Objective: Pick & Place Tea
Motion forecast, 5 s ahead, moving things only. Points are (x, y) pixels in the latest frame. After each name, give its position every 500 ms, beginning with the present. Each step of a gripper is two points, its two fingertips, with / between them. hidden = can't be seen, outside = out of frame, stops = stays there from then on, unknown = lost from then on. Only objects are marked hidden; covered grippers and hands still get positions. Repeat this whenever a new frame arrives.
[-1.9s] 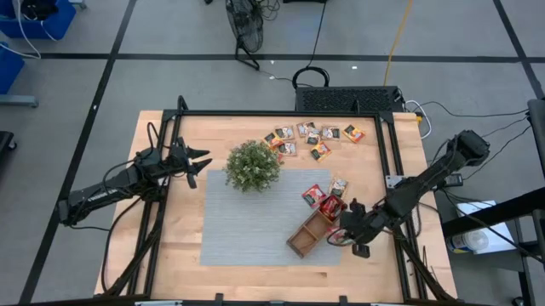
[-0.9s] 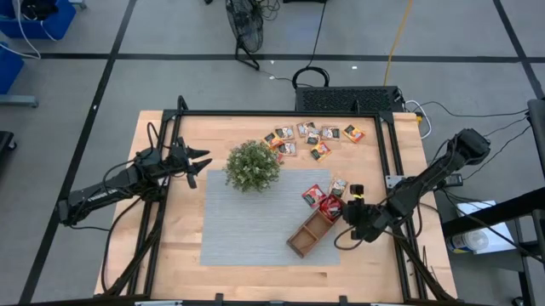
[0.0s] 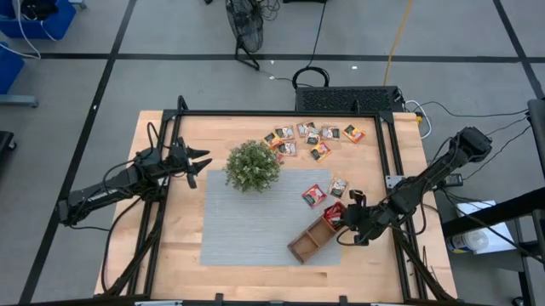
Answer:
robot's right gripper: (340, 224)/(340, 220) (342, 225)/(341, 221) (343, 229)/(341, 219) (344, 228)/(343, 218) (343, 226)/(341, 217) (343, 254)/(337, 247) (341, 225)/(341, 225) (346, 219)/(346, 219) (344, 221)/(344, 221) (343, 224)/(343, 224) (339, 227)/(339, 227)

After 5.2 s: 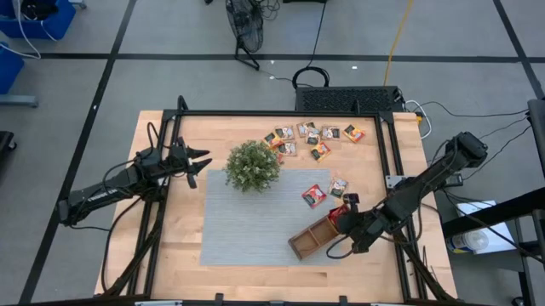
robot's right gripper: (338, 225)/(338, 225) (341, 217)/(341, 217) (341, 219)/(341, 219) (331, 224)/(331, 224) (317, 196)/(317, 196) (319, 193)/(319, 193) (314, 195)/(313, 189) (314, 198)/(312, 191) (314, 187)/(311, 176) (312, 189)/(310, 179) (317, 199)/(313, 187)

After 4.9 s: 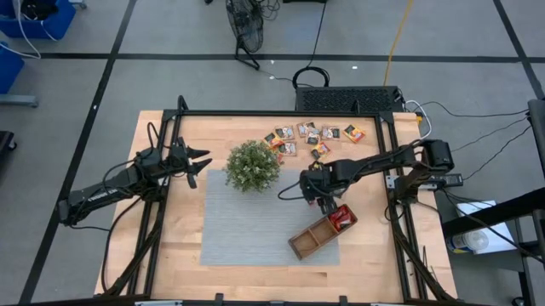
red tea packet: (313, 194) (313, 194) (313, 192) (312, 188) (312, 182) stops
robot's right gripper: (317, 199)/(313, 187) (315, 199)/(312, 186) (316, 198)/(312, 186) (313, 187)/(311, 176) (311, 185)/(310, 173) (312, 184)/(311, 171) (311, 187)/(310, 174) (314, 185)/(314, 178) (314, 180)/(314, 180) (316, 181)/(316, 168) (318, 186)/(319, 170)

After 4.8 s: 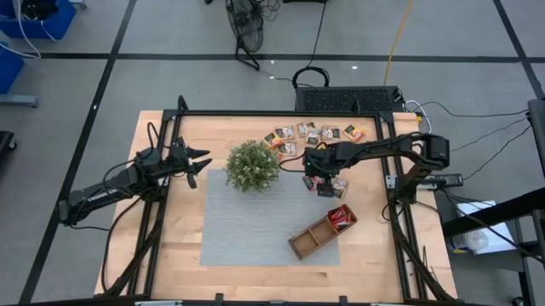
red tea packet: (313, 180) (314, 181) (313, 181) (314, 182) (326, 190) (335, 204) (341, 217) (344, 228) (346, 239) (347, 244) (347, 244)
robot's right gripper: (319, 187)/(320, 170) (320, 185)/(321, 171) (319, 183)/(319, 175) (316, 174)/(316, 174) (326, 180)/(326, 180) (343, 198)/(343, 198) (345, 201)/(345, 201) (348, 202)/(348, 202) (351, 201)/(351, 201) (351, 203)/(350, 200) (346, 209)/(345, 205)

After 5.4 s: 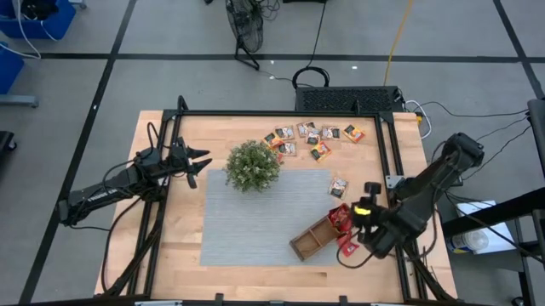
red tea packet: (347, 244) (347, 244) (347, 244) (347, 244) (347, 244) (347, 244) (348, 244) (348, 247) (348, 249) (343, 233) (337, 212)
robot's right gripper: (351, 206)/(352, 201) (350, 250)/(349, 245) (345, 232)/(345, 232) (337, 217)/(337, 217) (334, 227)/(334, 227) (329, 225)/(329, 220) (345, 248)/(351, 236) (343, 249)/(350, 240) (351, 252)/(351, 252) (347, 224)/(347, 224) (343, 215)/(343, 215)

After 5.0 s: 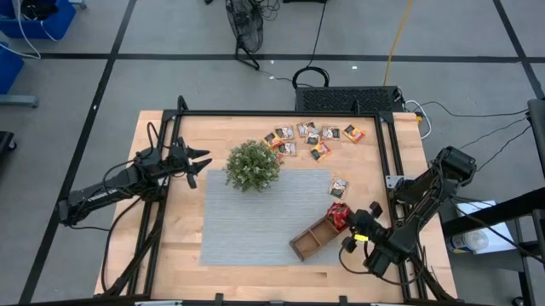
robot's right gripper: (343, 215)/(343, 215) (342, 218)/(342, 217) (341, 220)/(342, 219) (342, 225)/(346, 220) (345, 224)/(349, 218) (347, 225)/(350, 220) (345, 217)/(347, 211) (325, 228)/(325, 227) (329, 213)/(329, 213) stops

